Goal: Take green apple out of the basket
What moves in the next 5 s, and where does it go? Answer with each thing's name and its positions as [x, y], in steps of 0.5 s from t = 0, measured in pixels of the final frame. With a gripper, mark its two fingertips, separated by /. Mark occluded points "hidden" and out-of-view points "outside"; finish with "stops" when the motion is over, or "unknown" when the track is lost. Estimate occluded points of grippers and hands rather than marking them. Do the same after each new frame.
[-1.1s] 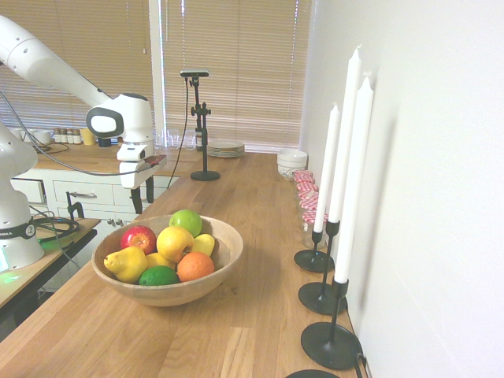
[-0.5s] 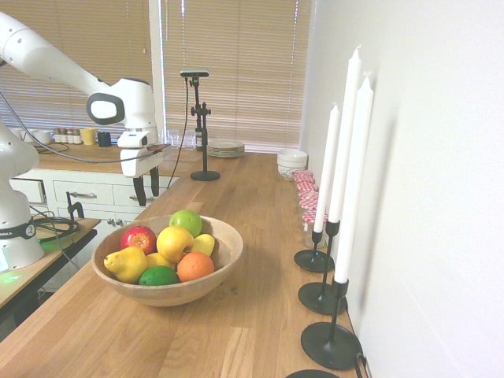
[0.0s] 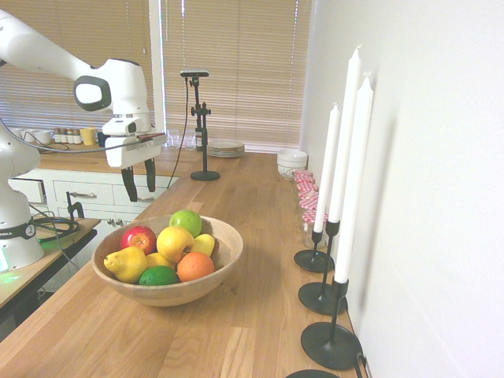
green apple: [186, 224] [186, 224] [186, 224] [186, 225] [187, 225] [188, 226] [191, 208] [195, 176] [202, 149] [218, 161] [225, 183]
robot gripper: [134, 202]/[152, 191] [138, 210]/[158, 199] [155, 216]/[174, 204] [177, 223]/[192, 210] [174, 238]/[190, 223] [171, 243]/[187, 227] [174, 226]/[188, 211] [181, 192]/[192, 180] [192, 163]/[199, 154] [209, 173]/[213, 165] [216, 194]/[219, 185]

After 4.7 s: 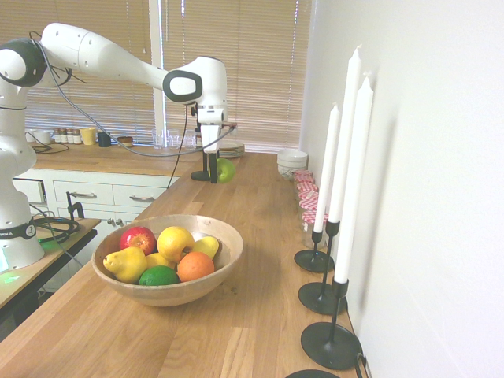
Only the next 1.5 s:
green apple: [222, 171] [227, 191] [224, 206] [222, 211]
robot gripper: [213, 183]/[216, 174] [218, 202]/[220, 192] [216, 220]/[219, 207] [214, 225]/[218, 212]

